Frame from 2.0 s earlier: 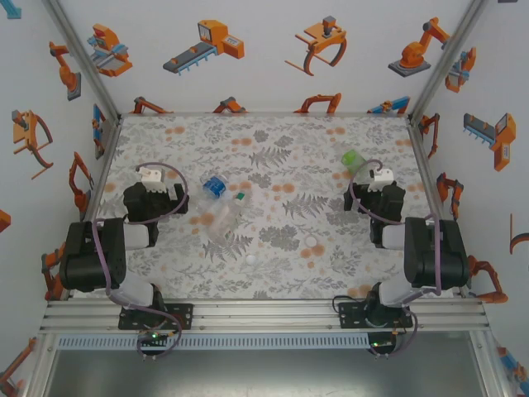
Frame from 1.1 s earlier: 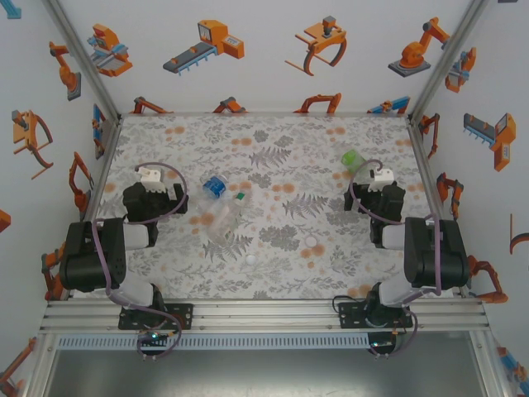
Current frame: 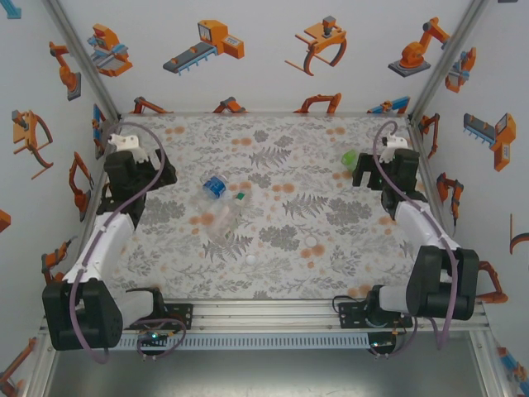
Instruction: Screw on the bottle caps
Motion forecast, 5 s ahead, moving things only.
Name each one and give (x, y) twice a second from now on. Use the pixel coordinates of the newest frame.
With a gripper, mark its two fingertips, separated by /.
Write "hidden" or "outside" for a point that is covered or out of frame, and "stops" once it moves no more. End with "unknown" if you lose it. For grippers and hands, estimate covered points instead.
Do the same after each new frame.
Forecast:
clear bottle with green label: (351, 160) (351, 160) (352, 161) (353, 162) (349, 165) (331, 163) (299, 146) (285, 135) (279, 135) (280, 160) (281, 169)
robot's left gripper: (140, 162)/(169, 156) (155, 147)/(181, 144) (160, 155)/(185, 154) (159, 153)/(185, 153) (169, 151)/(193, 153) (204, 138)/(222, 139) (251, 123)/(258, 132) (281, 126)/(278, 142) (286, 137)/(283, 148) (284, 161)/(283, 172) (282, 170)/(280, 185)
robot's right gripper: (359, 161)/(385, 164) (351, 161)/(373, 161) (349, 148)/(370, 145) (337, 149)/(354, 144) (336, 153)/(347, 150) (318, 147)/(330, 144) (298, 130)/(308, 126) (288, 123)/(293, 116) (283, 127)/(290, 115) (278, 127)/(287, 114) (279, 128)/(283, 121)

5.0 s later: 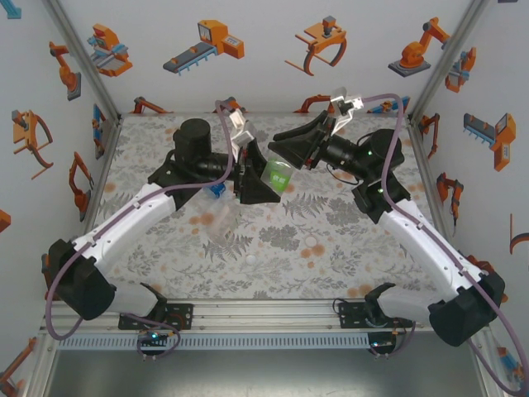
clear bottle with green label: (281, 169) (277, 168) (276, 166) (268, 163) (245, 155) (237, 157) stops
robot's left gripper: (282, 170)/(280, 185) (281, 164)/(280, 186) (285, 168)/(284, 183) (276, 165)/(276, 176) (251, 156)/(253, 170) (242, 156)/(247, 171) stops
robot's right gripper: (279, 128)/(283, 121) (275, 128)/(279, 121) (276, 126)/(280, 120) (281, 132)/(294, 118) (292, 136)/(313, 129) (295, 164)/(310, 165) (309, 213)/(324, 215) (331, 246)/(348, 249) (335, 251)/(348, 255) (335, 248)/(345, 251) (317, 214)/(326, 215)

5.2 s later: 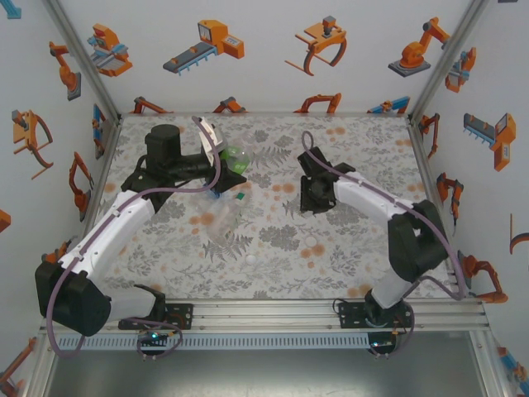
robot's left gripper: (242, 155)/(248, 169) (242, 155)/(247, 169) (242, 155)/(247, 169) (242, 155)/(247, 169) (242, 155)/(247, 169) (242, 155)/(247, 169) (242, 155)/(248, 169) (243, 156)/(249, 170) (247, 155)/(253, 167) (246, 154)/(253, 165) (243, 165)/(251, 176)
robot's right gripper: (304, 198)/(313, 199) (286, 199)/(295, 199) (285, 201)/(295, 201) (284, 198)/(295, 197) (284, 199)/(294, 198) (284, 200)/(295, 200) (285, 205)/(296, 205) (283, 203)/(288, 204) (294, 198)/(301, 202) (303, 200)/(315, 203) (285, 195)/(299, 195)

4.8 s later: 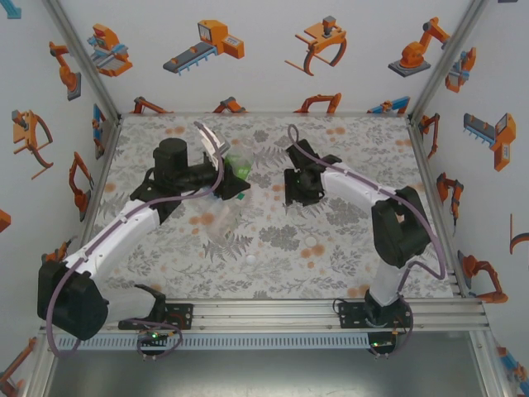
clear bottle with green label: (240, 163) (243, 166) (244, 167) (245, 167) (245, 167) (246, 168) (245, 174) (243, 184) (247, 190) (251, 195) (252, 198)
white bottle cap: (294, 214) (294, 214) (294, 214) (294, 214) (294, 214) (293, 213) (292, 201) (290, 184) (285, 180) (280, 186) (278, 189)
robot's left gripper: (243, 162)/(251, 173) (244, 166)/(252, 177) (246, 167)/(254, 179) (247, 168)/(254, 180) (247, 169)/(254, 180) (248, 170)/(255, 181) (248, 171)/(255, 183) (248, 174)/(251, 191) (253, 185)/(253, 203) (257, 190)/(256, 209) (258, 193)/(257, 211)
robot's right gripper: (288, 192)/(302, 192) (286, 199)/(299, 199) (288, 202)/(299, 202) (288, 202)/(298, 202) (287, 202)/(298, 201) (287, 201)/(297, 201) (287, 195)/(295, 194) (287, 162)/(295, 158) (281, 175)/(283, 164) (275, 186)/(276, 173) (272, 188)/(273, 176)

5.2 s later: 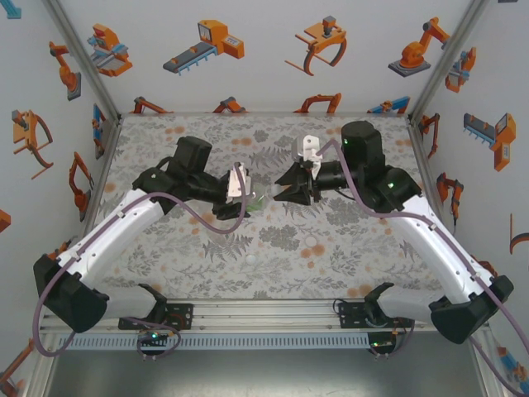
clear bottle with green label: (251, 198) (250, 202) (249, 208) (247, 205) (246, 193) (248, 188) (251, 193) (254, 200) (257, 204) stops
white bottle cap: (277, 189) (275, 194) (274, 200) (268, 199) (267, 182) (270, 178) (273, 183) (276, 190) (278, 195) stops
robot's left gripper: (259, 193)/(257, 212) (258, 198)/(255, 216) (258, 206)/(254, 223) (258, 200)/(255, 218) (258, 183)/(261, 200) (258, 181)/(261, 197) (265, 179)/(267, 195) (265, 195)/(264, 211) (265, 203)/(262, 219) stops
robot's right gripper: (271, 189)/(271, 177) (269, 195)/(268, 182) (267, 204)/(265, 191) (261, 193)/(262, 182) (269, 161)/(276, 163) (279, 160)/(285, 167) (288, 150)/(301, 160) (281, 168)/(287, 152) (276, 197)/(276, 178) (275, 197)/(274, 182) (273, 194)/(273, 183)

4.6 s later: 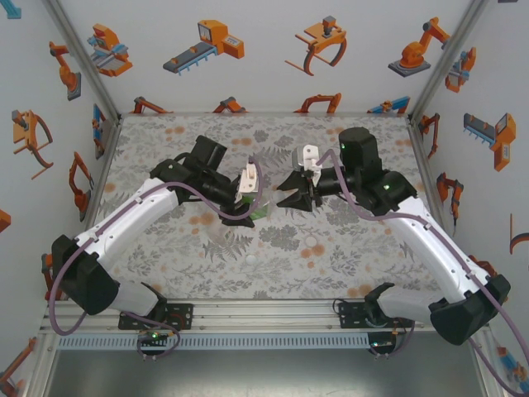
clear bottle with green label: (257, 206) (255, 203) (255, 196) (259, 196) (261, 199) (262, 204) (262, 205) (260, 199) (260, 189) (263, 185) (266, 183)
white bottle cap: (279, 196) (278, 194) (279, 187) (280, 187) (281, 190) (283, 196) (283, 197) (279, 192) (281, 179) (284, 176) (285, 173)
robot's left gripper: (265, 204)/(262, 220) (263, 201)/(262, 217) (265, 192)/(266, 207) (270, 188)/(270, 204) (271, 195)/(269, 211) (271, 202)/(269, 218) (271, 203)/(269, 220) (270, 194)/(270, 210) (268, 184)/(271, 199) (270, 182)/(274, 197) (272, 180)/(276, 194)
robot's right gripper: (274, 198)/(274, 183) (273, 189)/(275, 179) (286, 171)/(291, 176) (288, 163)/(298, 170) (283, 186)/(291, 169) (279, 200)/(281, 181) (278, 198)/(279, 186) (280, 174)/(286, 171) (290, 164)/(295, 171) (287, 158)/(295, 168) (285, 160)/(292, 168)

